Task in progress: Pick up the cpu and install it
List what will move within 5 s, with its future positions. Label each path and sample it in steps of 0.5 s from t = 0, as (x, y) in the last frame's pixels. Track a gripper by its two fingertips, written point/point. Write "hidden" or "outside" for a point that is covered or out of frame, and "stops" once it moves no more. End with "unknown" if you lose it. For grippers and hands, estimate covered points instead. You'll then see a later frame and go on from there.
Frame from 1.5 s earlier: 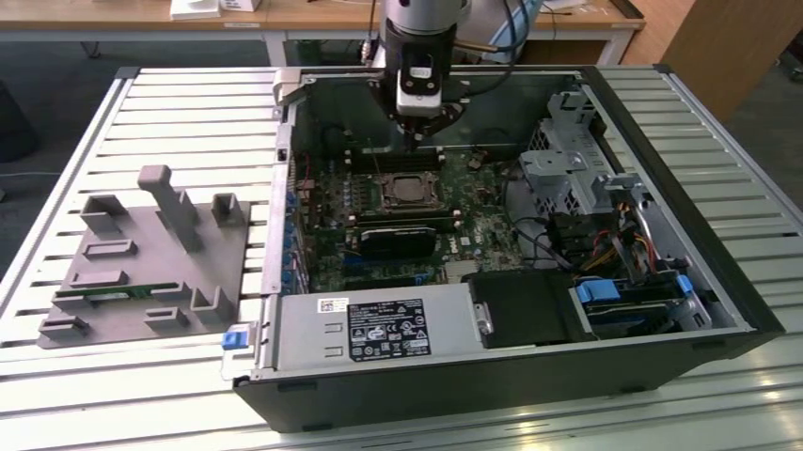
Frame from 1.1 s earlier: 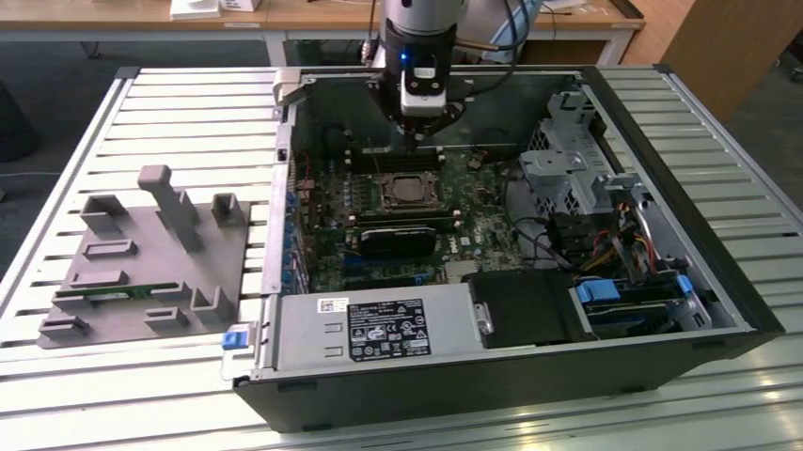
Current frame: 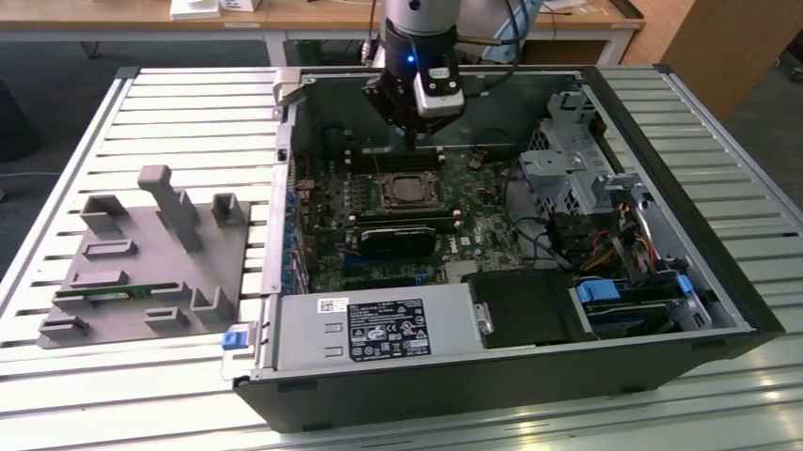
gripper: (410, 154)/(409, 154) (410, 154)/(409, 154) (410, 154)/(409, 154) (410, 154)/(409, 154) (409, 154)/(408, 154) (409, 155)/(408, 155) (404, 155)/(403, 155) (399, 155)/(398, 155) (395, 156)/(394, 156) (391, 156)/(390, 156) (387, 156)/(386, 156)

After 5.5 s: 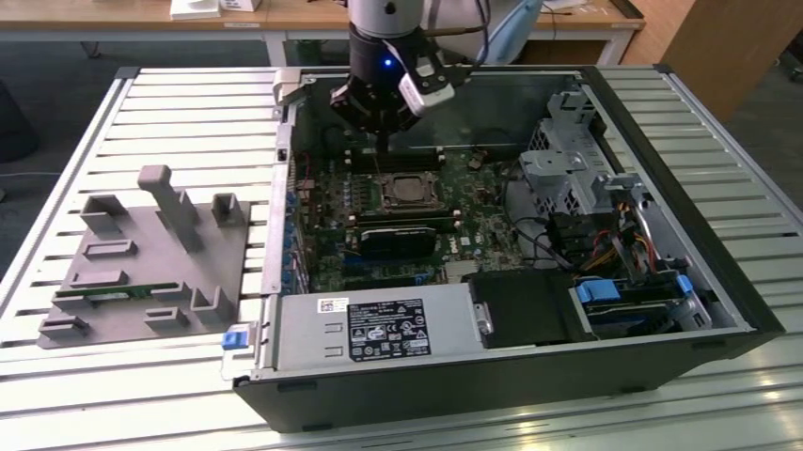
metal CPU socket lever: (376, 164) (376, 164) (376, 164) (376, 164) (376, 164) (376, 164) (376, 164) (376, 164) (381, 162) (388, 161) (399, 164)
gripper: (383, 156)/(382, 156) (377, 157)/(376, 157) (370, 158)/(369, 158) (365, 158)/(364, 158) (364, 156)/(363, 156) (363, 154)/(362, 154) (362, 151)/(361, 151) (365, 149)/(364, 149) (376, 149)/(375, 149) stops

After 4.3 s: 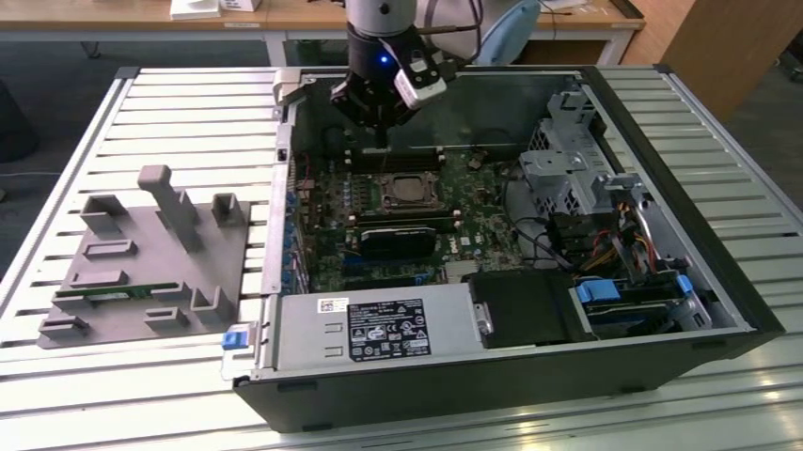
metal CPU socket lever: (384, 160) (395, 163) (401, 164) stops
gripper: (380, 149)/(379, 149) (382, 150)/(381, 150) (382, 150)/(381, 150) (382, 148)/(381, 148) (387, 152)/(386, 152) (390, 155)/(389, 155) (393, 157)/(392, 157) (396, 159)/(395, 159) (398, 160)/(397, 161) (401, 162)/(400, 162) (404, 163)/(403, 163)

